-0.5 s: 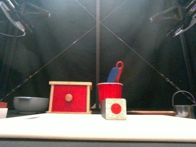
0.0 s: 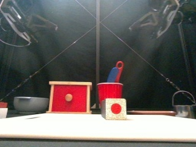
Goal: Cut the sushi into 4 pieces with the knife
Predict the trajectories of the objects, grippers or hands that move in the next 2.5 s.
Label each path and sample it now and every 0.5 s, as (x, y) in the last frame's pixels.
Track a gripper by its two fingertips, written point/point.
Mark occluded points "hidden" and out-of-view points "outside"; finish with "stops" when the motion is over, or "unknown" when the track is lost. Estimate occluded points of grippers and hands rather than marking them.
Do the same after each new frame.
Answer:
right gripper: (151, 38)/(130, 29) (120, 49)/(118, 48) (119, 57)/(117, 56) (118, 63)/(116, 62) (118, 70)/(115, 68) (117, 76)/(114, 75)

